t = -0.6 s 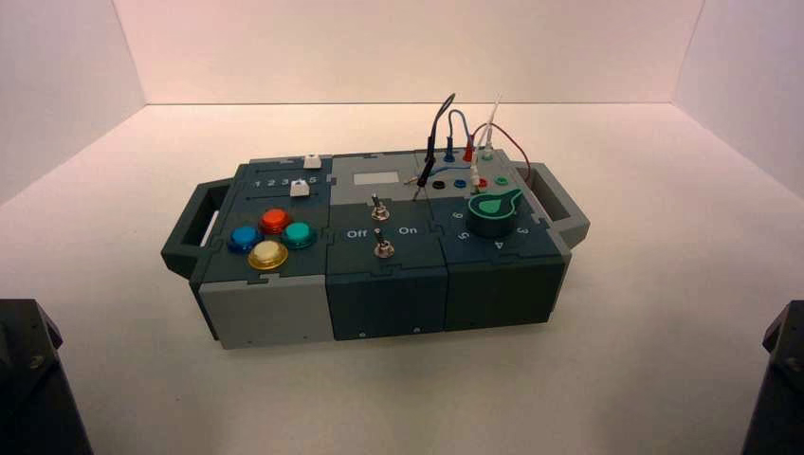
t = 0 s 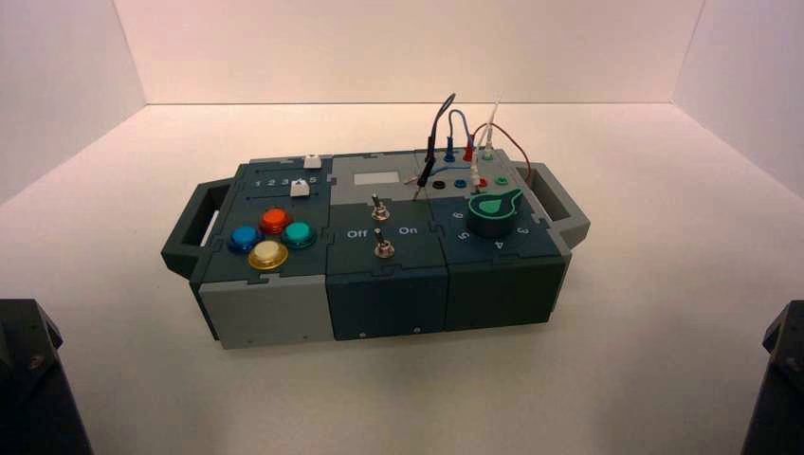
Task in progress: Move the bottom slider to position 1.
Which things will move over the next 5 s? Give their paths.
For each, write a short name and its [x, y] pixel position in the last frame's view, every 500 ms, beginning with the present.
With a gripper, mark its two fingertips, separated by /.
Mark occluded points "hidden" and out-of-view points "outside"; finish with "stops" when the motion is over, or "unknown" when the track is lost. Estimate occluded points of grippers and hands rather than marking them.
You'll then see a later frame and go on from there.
white slider knob: [299, 189] [299, 189] [299, 189] [299, 189] [299, 189] [299, 189] [299, 189] [298, 189] [291, 189] [284, 189] [272, 189]
robot's left gripper: outside outside [128, 0]/[128, 0] [150, 32]/[150, 32] [140, 54]/[141, 54] stops
robot's right gripper: outside outside [583, 5]/[584, 5] [440, 54]/[440, 54] [359, 128]/[359, 128] [338, 165]/[338, 165] [319, 178]/[320, 177] [314, 186]/[315, 186] [307, 185]/[307, 185] [299, 183]/[299, 183] [285, 189]/[285, 189]

